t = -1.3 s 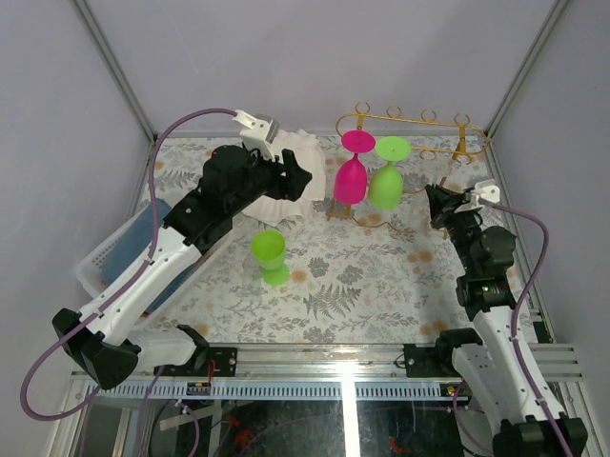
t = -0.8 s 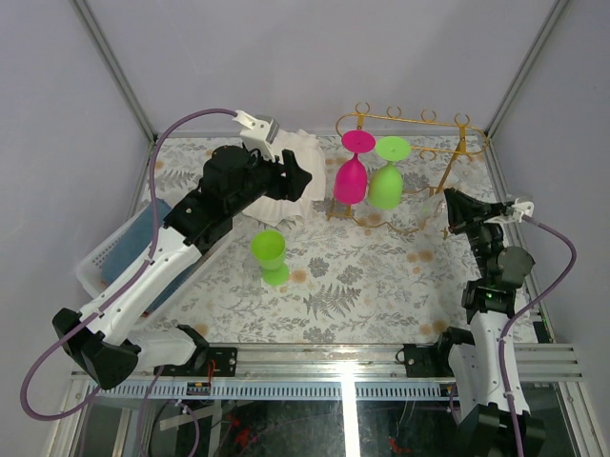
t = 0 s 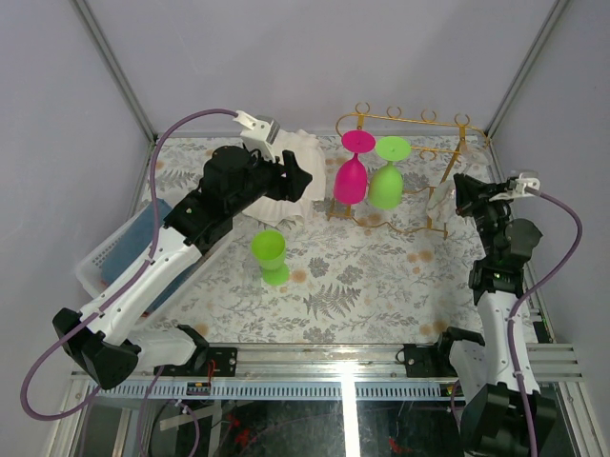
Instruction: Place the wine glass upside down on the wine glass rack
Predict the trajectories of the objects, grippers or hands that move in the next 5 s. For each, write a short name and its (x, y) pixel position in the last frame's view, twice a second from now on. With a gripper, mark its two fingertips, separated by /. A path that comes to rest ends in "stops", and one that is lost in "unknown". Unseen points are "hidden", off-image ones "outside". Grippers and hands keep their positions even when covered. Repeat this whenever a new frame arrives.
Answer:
robot's left gripper: (287, 167)/(309, 173) (286, 167)/(309, 173) (286, 167)/(308, 173) (286, 167)/(308, 174) (285, 167)/(307, 173) (285, 167)/(307, 174) (282, 167)/(305, 172) (262, 161)/(293, 164) (245, 174)/(278, 176) (230, 192)/(266, 192) (227, 199)/(264, 198)
robot's right gripper: (460, 174)/(460, 174) (458, 169)/(458, 169) (457, 168)/(457, 168) (456, 169)/(456, 169) (455, 171)/(457, 171) (453, 174)/(464, 174) (460, 185)/(481, 188) (441, 218)/(471, 223) (394, 251)/(419, 236) (379, 262)/(399, 245) (322, 288)/(341, 264)

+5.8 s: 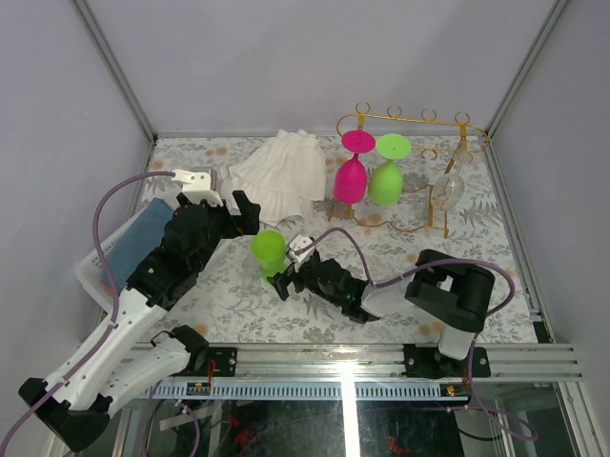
green plastic wine glass: (271, 256) (270, 255) (276, 250) (295, 237) (314, 224) (324, 218) (326, 216) (326, 216) (335, 225) (341, 246) (345, 268)
robot's left gripper: (222, 205)/(258, 204) (222, 205)/(258, 204) (221, 205)/(257, 203) (219, 204)/(254, 201) (236, 212)/(266, 209) (269, 225)/(291, 226) (292, 231)/(307, 233) (300, 231)/(304, 231) (301, 226)/(301, 226) (295, 211)/(295, 211) (305, 235)/(306, 235)
robot's right gripper: (268, 276)/(289, 253) (256, 263)/(279, 240) (256, 259)/(276, 238) (269, 258)/(289, 238) (291, 230)/(317, 212) (303, 218)/(332, 200) (300, 221)/(328, 200) (300, 221)/(327, 200) (311, 228)/(341, 204) (342, 250)/(370, 225) (372, 263)/(400, 245)

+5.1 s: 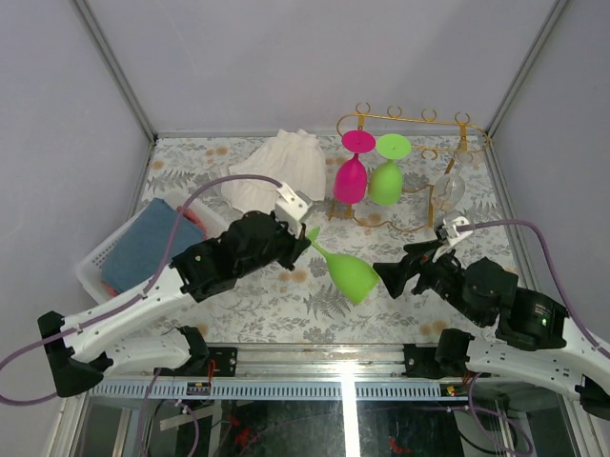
green plastic wine glass: (346, 271) (355, 294) (356, 304) (355, 301) (354, 299) (359, 287) (374, 266) (393, 234) (410, 205) (413, 192) (416, 181)
robot's left gripper: (310, 240)/(310, 240) (323, 253)/(323, 253) (330, 264)/(330, 265) (330, 261)/(330, 262) (327, 255)/(330, 260) (315, 233)/(332, 254) (303, 195)/(325, 209) (292, 181)/(315, 190) (289, 187)/(312, 195) stops
robot's right gripper: (373, 263)/(402, 246) (342, 276)/(367, 262) (332, 278)/(346, 270) (335, 278)/(339, 276) (334, 275)/(337, 273) (356, 264)/(359, 262) (364, 254)/(367, 251) (399, 225)/(403, 224) (413, 195)/(417, 194) (417, 174)/(421, 173) (421, 168)/(425, 167)

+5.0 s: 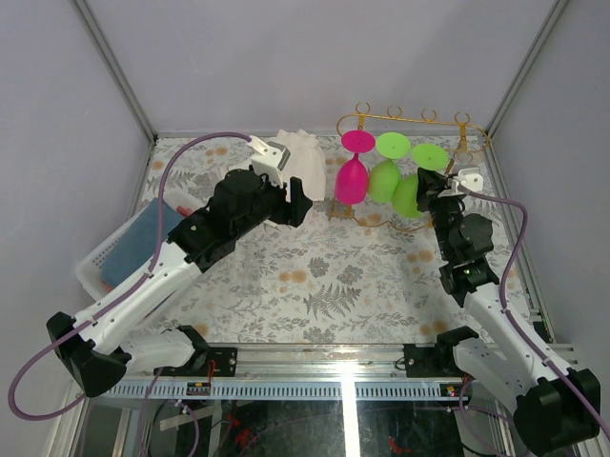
robot's left gripper: (287, 191)/(310, 200) (287, 191)/(310, 200) (286, 191)/(309, 199) (284, 189)/(307, 198) (282, 189)/(306, 197) (280, 187)/(304, 195) (278, 186)/(303, 194) (272, 183)/(296, 189) (268, 182)/(293, 187) (266, 182)/(291, 186) (260, 180)/(286, 183)
robot's right gripper: (422, 167)/(425, 167) (420, 169)/(424, 169) (422, 169)/(425, 168) (418, 175)/(433, 173) (421, 186)/(438, 184) (426, 202)/(453, 198) (425, 174)/(452, 168) (392, 227)/(411, 221) (381, 251)/(398, 250) (342, 254)/(360, 252) (309, 233)/(329, 240)

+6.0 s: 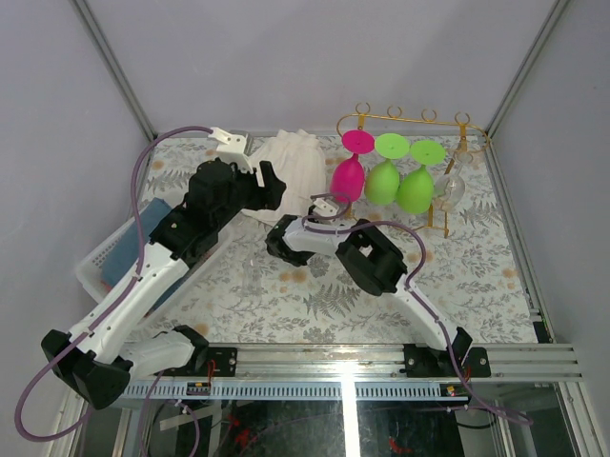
robot's left gripper: (258, 179)/(283, 182) (258, 179)/(284, 182) (258, 179)/(283, 182) (258, 179)/(283, 182) (251, 176)/(277, 178) (247, 175)/(274, 177) (246, 174)/(273, 176) (249, 175)/(276, 178) (264, 146)/(290, 145) (300, 103)/(323, 100) (317, 110)/(334, 110)
robot's right gripper: (334, 220)/(352, 232) (336, 213)/(350, 223) (349, 224)/(355, 229) (354, 227)/(362, 232) (339, 242)/(363, 247) (336, 204)/(374, 197) (327, 147)/(372, 125) (345, 111)/(380, 101) (412, 159)/(445, 158) (411, 241)/(434, 242) (398, 256)/(418, 258)

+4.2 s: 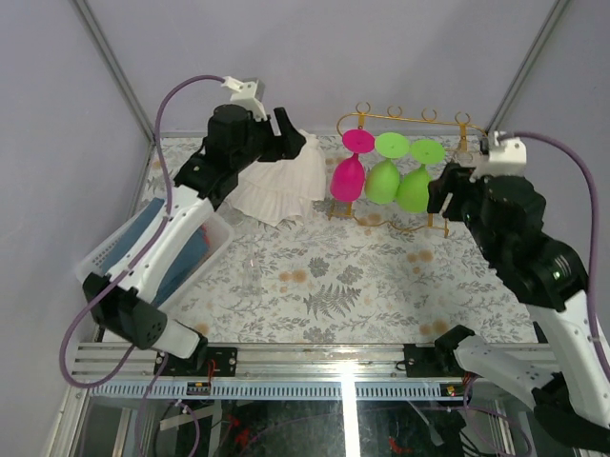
clear wine glass: (452, 182) (452, 182) (452, 182) (452, 183) (453, 193) (453, 207) (450, 211) (452, 210) (455, 200) (458, 188) (458, 186)
green plastic wine glass: (419, 178) (419, 178) (419, 178) (419, 178) (410, 211) (394, 271) (399, 313) (407, 311) (397, 286) (392, 277) (396, 290)
green plastic wine glass: (386, 170) (386, 170) (386, 170) (386, 171) (379, 198) (361, 239) (320, 234) (308, 227) (333, 243) (351, 254) (352, 255)
pink plastic wine glass: (351, 168) (351, 168) (351, 168) (351, 169) (351, 177) (351, 189) (351, 189) (352, 187) (356, 180) (360, 172) (361, 168)
gold wire glass rack: (409, 164) (409, 164) (409, 164) (409, 165) (411, 170) (413, 176) (413, 175) (413, 174) (415, 169) (416, 165) (416, 164)
robot's left gripper: (275, 138)/(300, 136) (310, 98)/(331, 97) (320, 111)/(335, 112) (334, 120)/(341, 121) (341, 127)/(342, 128) (339, 134)/(340, 134) (339, 135)/(339, 135) (339, 134)/(339, 134) (344, 125)/(346, 125) (338, 110)/(347, 109) (314, 97)/(334, 97)
robot's right gripper: (428, 182)/(458, 183) (404, 253)/(425, 255) (397, 256)/(417, 258) (396, 263)/(415, 265) (397, 266)/(420, 270) (402, 270)/(416, 275) (398, 264)/(410, 268) (401, 262)/(412, 266) (402, 261)/(414, 266) (402, 261)/(423, 267) (385, 267)/(407, 269)

